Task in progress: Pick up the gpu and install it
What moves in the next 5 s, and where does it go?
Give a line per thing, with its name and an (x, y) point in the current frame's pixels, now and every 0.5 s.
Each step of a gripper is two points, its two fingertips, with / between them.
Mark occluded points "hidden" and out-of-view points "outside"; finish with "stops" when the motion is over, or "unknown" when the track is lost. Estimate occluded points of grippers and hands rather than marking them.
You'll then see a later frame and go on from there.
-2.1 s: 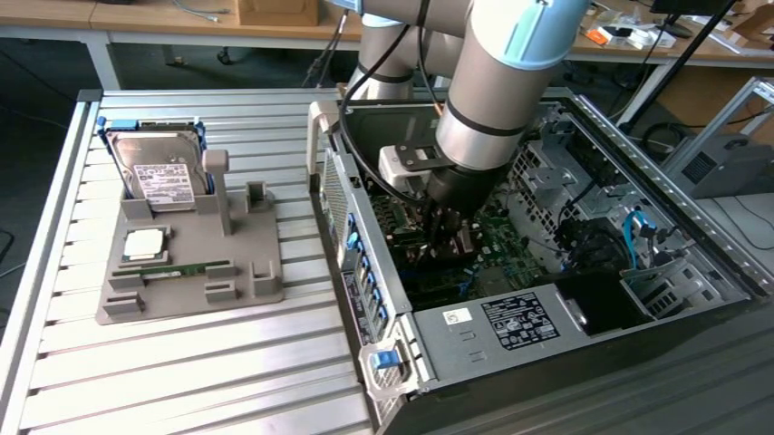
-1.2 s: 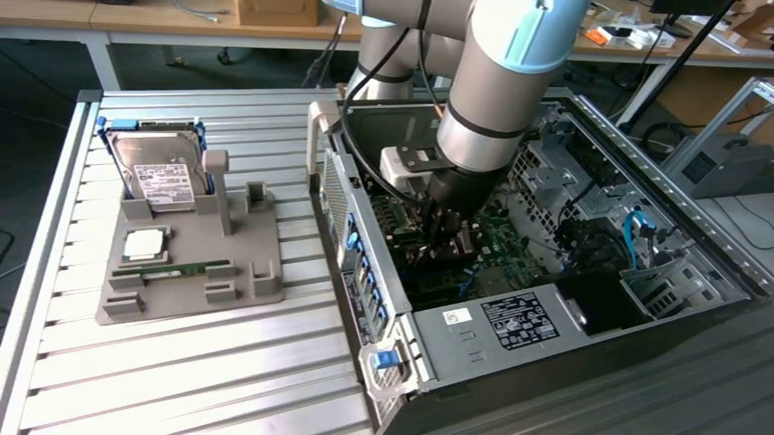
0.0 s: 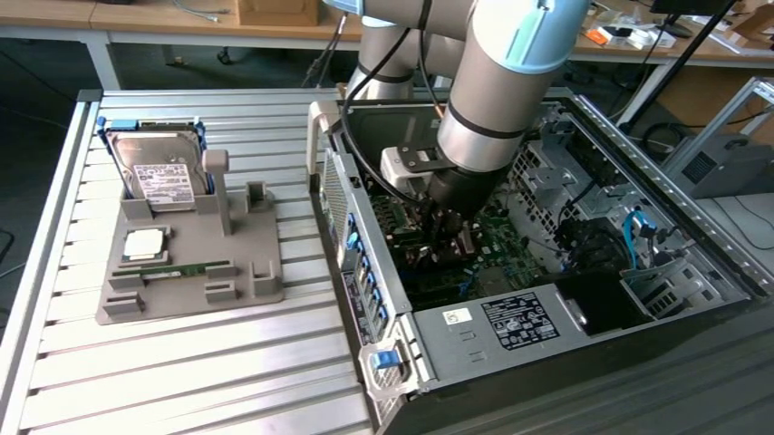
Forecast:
gripper: (425, 248)/(431, 263) (424, 246)/(432, 265) (426, 240)/(435, 260) (429, 235)/(437, 255) (430, 238)/(435, 249) (433, 243)/(433, 243) (439, 242)/(439, 243) (452, 241)/(452, 241) (463, 239)/(463, 239) (469, 239)/(469, 239) (475, 238)/(475, 238)

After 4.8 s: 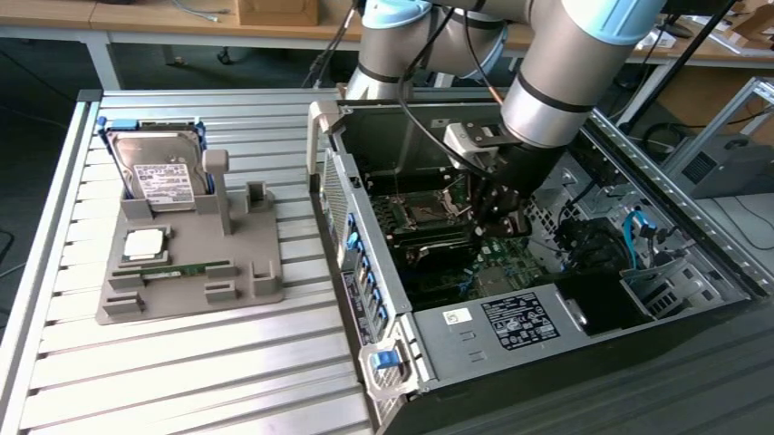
gripper: (473, 238)/(473, 238) (475, 238)/(475, 238) (475, 238)/(475, 238) (475, 238)/(475, 238) (460, 240)/(460, 240) (441, 243)/(441, 244) (419, 243)/(419, 243) (414, 244)/(414, 245) stops

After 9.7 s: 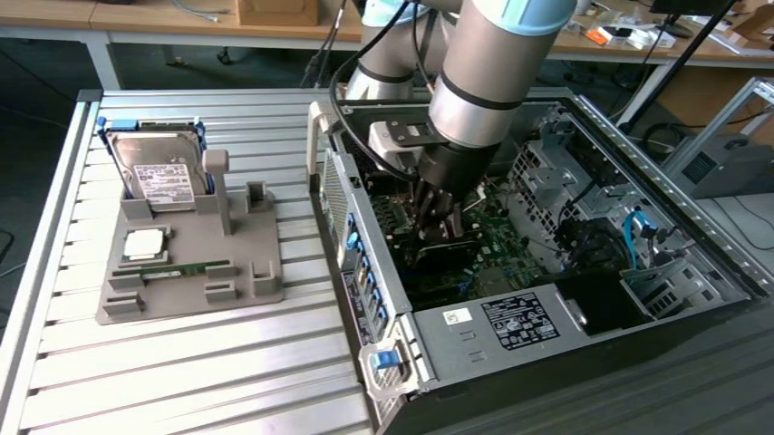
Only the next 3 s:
gripper: (418, 242)/(418, 242) (434, 239)/(434, 239) (449, 237)/(449, 237) (463, 235)/(463, 235) (477, 233)/(478, 233) (491, 231)/(491, 231) (495, 231)/(495, 231)

